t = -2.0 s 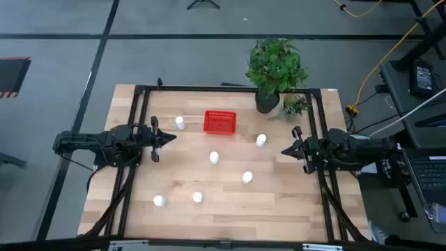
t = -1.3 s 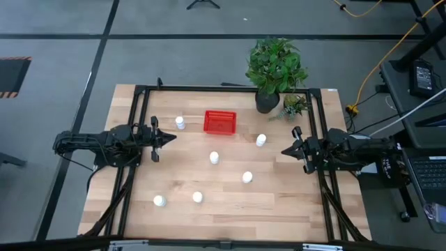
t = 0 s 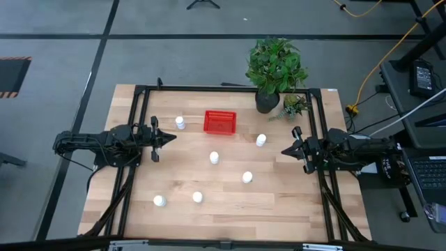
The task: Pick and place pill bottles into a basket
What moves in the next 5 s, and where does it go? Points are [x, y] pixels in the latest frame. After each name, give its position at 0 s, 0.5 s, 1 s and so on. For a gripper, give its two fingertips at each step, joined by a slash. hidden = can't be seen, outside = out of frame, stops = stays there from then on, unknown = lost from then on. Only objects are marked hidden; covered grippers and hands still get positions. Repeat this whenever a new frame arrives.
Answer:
robot's left gripper: [177, 137]/[177, 137] [177, 137]/[177, 137] [177, 137]/[177, 137] [177, 137]/[177, 137] [177, 137]/[177, 137] [173, 122]/[173, 123] [171, 118]/[171, 118] [176, 115]/[176, 115] [177, 118]/[180, 122] [174, 124]/[180, 132] [174, 123]/[180, 129]
robot's right gripper: [282, 154]/[282, 153] [282, 154]/[282, 153] [282, 154]/[282, 153] [282, 153]/[282, 152] [281, 151]/[281, 151] [282, 137]/[282, 137] [282, 133]/[282, 132] [280, 123]/[280, 123] [271, 130]/[273, 125] stops

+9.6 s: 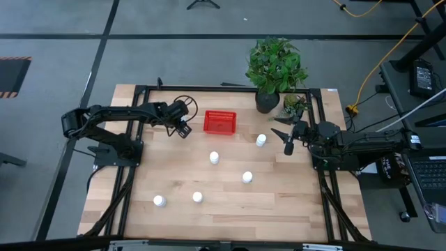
white pill bottle: [182, 122] [182, 122] [184, 121] [191, 117] [198, 115] [204, 116] [210, 117] stops
robot's left gripper: [181, 120]/[185, 125] [181, 122]/[186, 127] [185, 123]/[189, 127] [190, 120]/[193, 125] [198, 107]/[201, 113] [209, 114]/[211, 120] stops

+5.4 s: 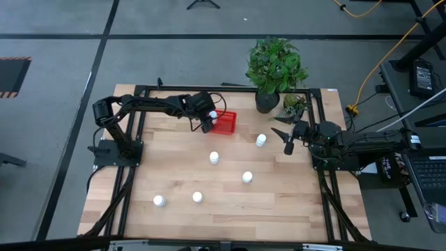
white pill bottle: [261, 140] [261, 140] [261, 140] [261, 140] [261, 140] [261, 140] [261, 140] [261, 140] [261, 139] [260, 139] [250, 135]
robot's left gripper: [209, 112]/[212, 118] [210, 111]/[213, 118] [207, 105]/[209, 111] [197, 123]/[197, 123] [192, 129]/[192, 129] stops
robot's right gripper: [271, 128]/[274, 119] [271, 128]/[274, 119] [271, 128]/[274, 119] [270, 134]/[272, 125] [264, 150]/[266, 142] [266, 148]/[269, 139] [263, 144]/[268, 137] [259, 141]/[263, 134] [258, 141]/[262, 134] [257, 140]/[260, 134] [250, 137]/[250, 131]

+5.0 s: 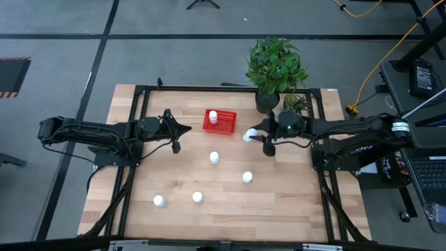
white pill bottle: [250, 135] [242, 128] [228, 122] [223, 118] stops
robot's right gripper: [250, 137]/[250, 131] [242, 130]/[242, 123] [226, 122]/[226, 115] [223, 116]/[223, 110] [223, 119]/[223, 113] stops

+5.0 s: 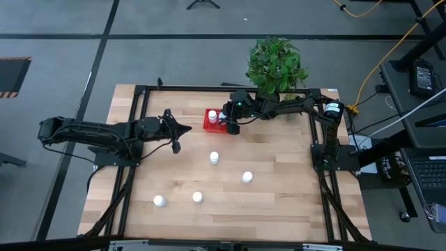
robot's right gripper: [220, 119]/[221, 112] [215, 114]/[215, 107] [219, 127]/[219, 121] [221, 146]/[221, 146] [240, 162]/[240, 162] [252, 170]/[252, 170] [252, 175]/[252, 171] [251, 180]/[252, 167] [249, 182]/[250, 169] [247, 183]/[249, 170] [245, 182]/[246, 170]

